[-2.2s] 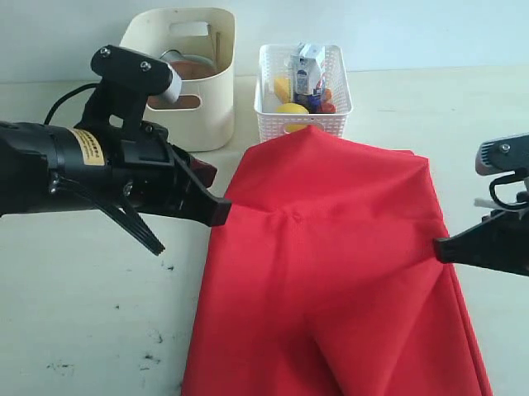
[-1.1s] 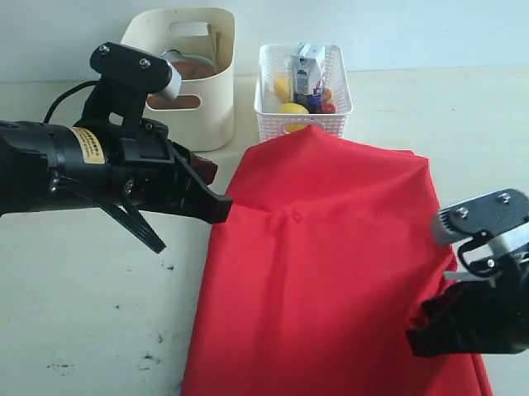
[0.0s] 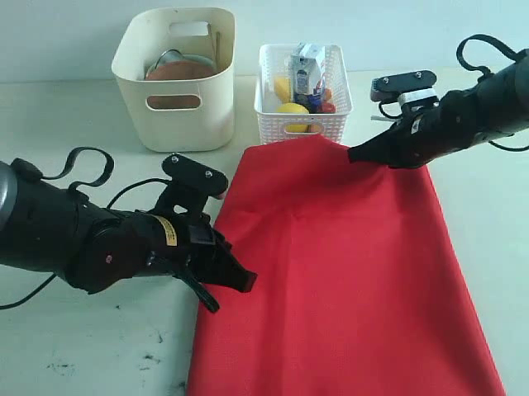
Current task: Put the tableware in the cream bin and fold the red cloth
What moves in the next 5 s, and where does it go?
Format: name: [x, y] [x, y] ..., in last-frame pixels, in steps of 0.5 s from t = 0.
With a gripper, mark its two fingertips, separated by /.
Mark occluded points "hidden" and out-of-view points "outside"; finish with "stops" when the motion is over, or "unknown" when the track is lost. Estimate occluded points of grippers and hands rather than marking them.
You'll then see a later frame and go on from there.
red cloth: [341, 277] [360, 281] [358, 281] [355, 281] [355, 281] [355, 281] [355, 281] [355, 281] [355, 281] [373, 278] [403, 271]
robot's left gripper: [247, 257]/[248, 258] [257, 282]/[259, 283] [255, 286]/[256, 287] [250, 292]/[252, 293] [225, 257]/[227, 259] outside/[1, 155] outside outside outside stops
robot's right gripper: [381, 158]/[381, 158] [383, 119]/[384, 119] [296, 180]/[297, 180] [266, 182]/[266, 181] [275, 107]/[275, 107] [316, 181]/[316, 181] [322, 198]/[322, 198] [320, 197]/[321, 197] [325, 230]/[325, 230] [355, 235]/[355, 235] [413, 208]/[413, 208]

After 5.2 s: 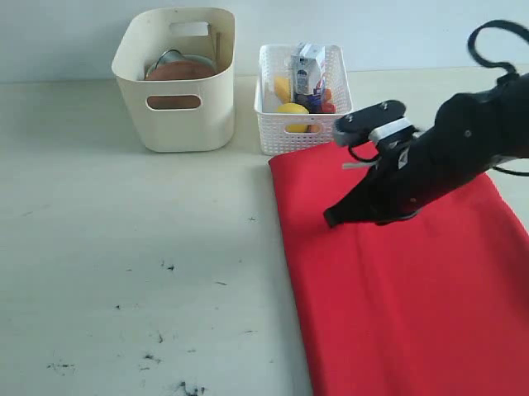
red cloth: [415, 269] [449, 251] [463, 238] [463, 229] [463, 220] [455, 202] [450, 188] [447, 178] [445, 175] [442, 166] [436, 145]
robot's right gripper: [363, 210]/[363, 210] [413, 222]/[413, 222] [458, 204]/[458, 204] [474, 179]/[474, 179] [412, 174]/[412, 174] [404, 138]/[404, 138] [469, 160]/[470, 160] [445, 139]/[445, 139] [453, 130]/[453, 130] [441, 144]/[442, 144] [417, 124]/[417, 124]

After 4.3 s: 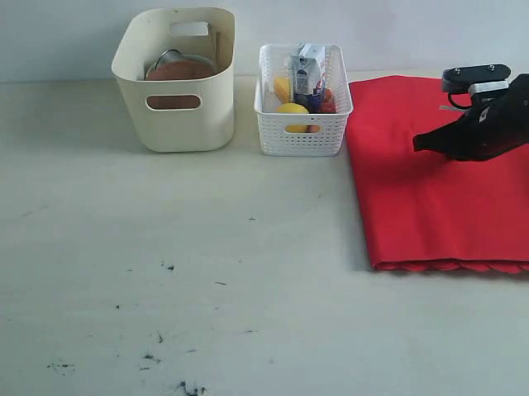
red cloth: [445, 175] [438, 154] [436, 145] stops
robot's right gripper: [449, 153]/[449, 153] [421, 129]/[421, 129] [452, 126]/[452, 126] [487, 59]/[487, 59] [515, 55]/[516, 55] outside outside stops

